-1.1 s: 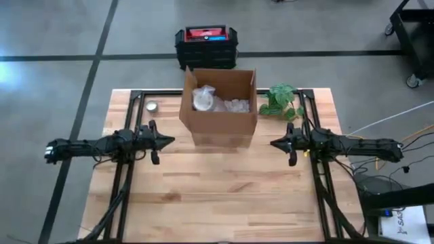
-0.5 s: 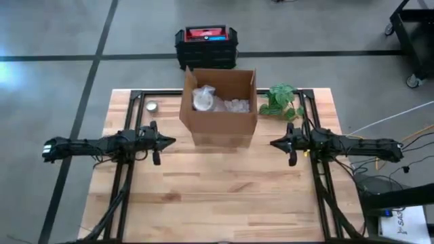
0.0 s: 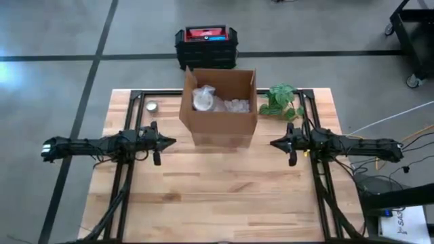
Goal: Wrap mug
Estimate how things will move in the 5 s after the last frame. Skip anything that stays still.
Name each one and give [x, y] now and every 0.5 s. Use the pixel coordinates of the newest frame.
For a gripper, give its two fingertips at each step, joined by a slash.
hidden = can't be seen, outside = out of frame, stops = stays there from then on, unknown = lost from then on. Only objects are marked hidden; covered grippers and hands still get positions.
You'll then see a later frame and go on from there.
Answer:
left gripper: [176, 140]/[176, 141] [176, 142]/[176, 143] [167, 133]/[167, 134] [170, 140]/[170, 141] [172, 137]/[172, 139] [173, 139]/[173, 140] [175, 140]/[175, 141] [175, 141]/[175, 142] [174, 140]/[174, 142] stops

